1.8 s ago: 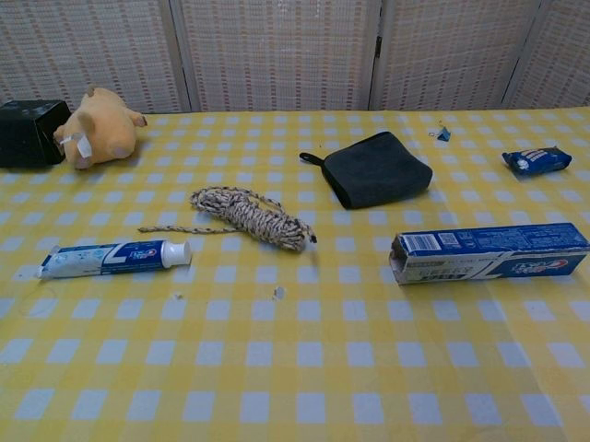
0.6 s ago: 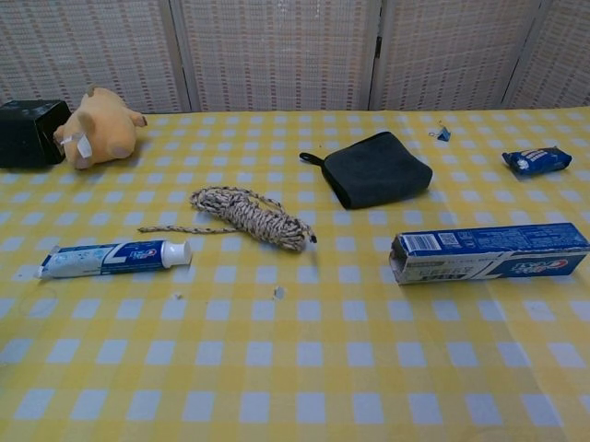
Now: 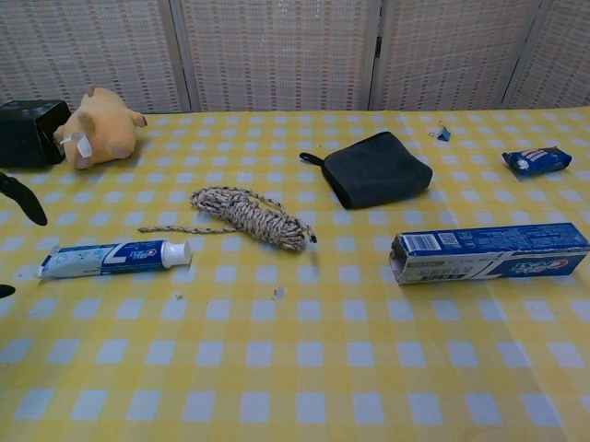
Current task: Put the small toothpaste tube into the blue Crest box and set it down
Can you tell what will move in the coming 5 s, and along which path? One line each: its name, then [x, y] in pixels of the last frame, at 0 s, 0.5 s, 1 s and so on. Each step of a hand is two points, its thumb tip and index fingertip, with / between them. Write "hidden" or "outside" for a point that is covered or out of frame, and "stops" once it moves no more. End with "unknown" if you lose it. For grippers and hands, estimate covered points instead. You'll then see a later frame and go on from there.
small toothpaste tube: [115, 259] [115, 259] [115, 259] [115, 259] [115, 259] [115, 253] [126, 221] [127, 173] [113, 150] [100, 139] [93, 137]
blue Crest box: [489, 253] [489, 253] [489, 253] [489, 253] [489, 253] [489, 253] [489, 253] [489, 253] [489, 253] [489, 253] [476, 261]
left robot hand: [14, 290]/[44, 223] [94, 273]/[121, 220] [102, 269]/[128, 224] [125, 269]/[146, 231] [143, 269]/[160, 238] [143, 261]/[155, 232] [134, 224]/[145, 188] [117, 167]/[113, 118] [99, 136]/[85, 84] [84, 123]/[66, 70] [77, 121]/[57, 66]
right robot hand: outside outside outside outside outside outside outside [588, 318]/[560, 223] [588, 318]/[533, 226] [554, 297]/[495, 226] [504, 278]/[463, 226]

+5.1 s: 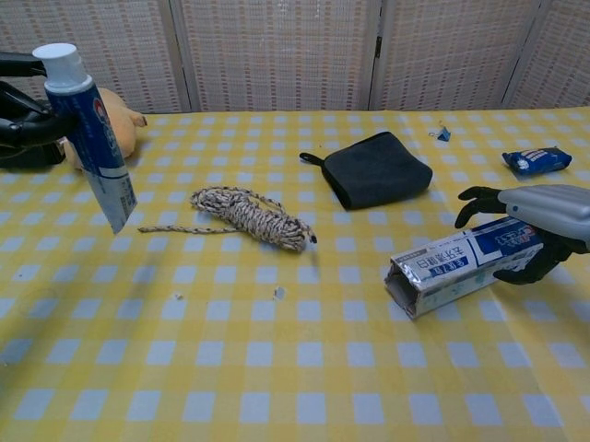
small toothpaste tube: [91, 137] [88, 135] [85, 103] [101, 41] [140, 17] [185, 12] [236, 17] [257, 21] [261, 19] [269, 15] [279, 15]
blue Crest box: [473, 262] [474, 262] [464, 224] [403, 206] [338, 205] [305, 184] [286, 176] [280, 171] [288, 165] [298, 162] [305, 160]
left robot hand: [76, 122]/[55, 66] [73, 118]/[52, 64] [64, 80]/[38, 20] outside outside outside outside outside outside outside outside
right robot hand: [495, 274]/[457, 227] [492, 268]/[472, 230] [483, 238]/[469, 194] [424, 234]/[424, 187] [355, 236]/[364, 194] [317, 217]/[332, 181] [299, 208]/[315, 172] [295, 203]/[311, 168] [302, 199]/[318, 165] [309, 197]/[326, 163] [315, 194]/[332, 161]

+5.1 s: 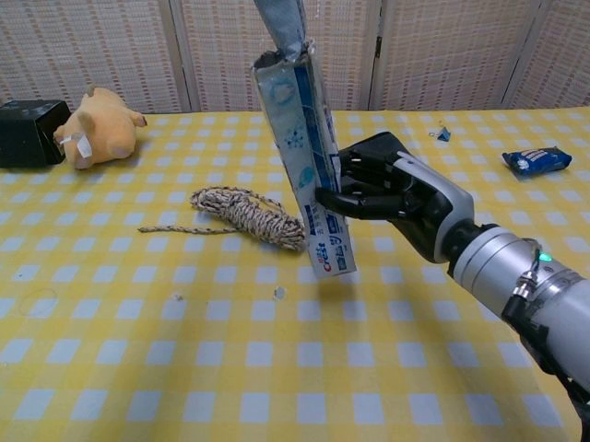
small toothpaste tube: [281, 15] [278, 14] [290, 11] [296, 9] [298, 6] [296, 5] [293, 5] [291, 12] hidden [312, 14] hidden
blue Crest box: [306, 159] [303, 160] [307, 152] [308, 148] [310, 146] [313, 145] [315, 143] [313, 141] [321, 129] [326, 135] [334, 130]
right robot hand: [316, 193]/[333, 160] [314, 197]/[331, 161] [319, 191]/[337, 155] [321, 190]/[339, 152] [322, 189]/[341, 151] [324, 186]/[343, 150] [325, 183]/[344, 147] [324, 182]/[345, 146] [329, 175]/[351, 138] [335, 179]/[357, 141] [340, 176]/[362, 141]

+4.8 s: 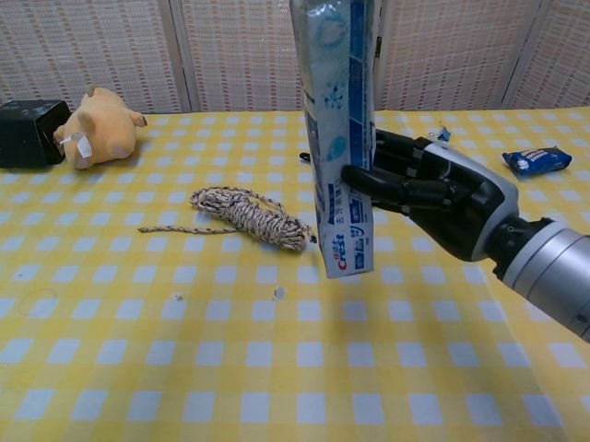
small toothpaste tube: hidden [311, 18] [295, 21] [287, 24] [293, 27] [298, 28] hidden hidden hidden hidden hidden
blue Crest box: [338, 123] [327, 140] [313, 146] [306, 151] [309, 150] [312, 143] [313, 140] [317, 165] [378, 215] [428, 260] [441, 276]
left robot hand: outside [218, 43]/[161, 0] [253, 79]/[201, 20] [273, 86]/[221, 22] [274, 76]/[222, 15] [283, 116]/[237, 47] [282, 138]/[237, 70] [214, 61]/[160, 17] [82, 133]/[92, 55] [27, 191]/[69, 77] outside
right robot hand: [343, 173]/[365, 138] [336, 181]/[358, 146] [325, 188]/[346, 151] [320, 193]/[340, 154] [321, 192]/[342, 153] [322, 187]/[344, 149] [323, 185]/[346, 146] [336, 208]/[351, 156] [401, 242]/[392, 185] [447, 272]/[419, 213] [514, 263]/[475, 179]

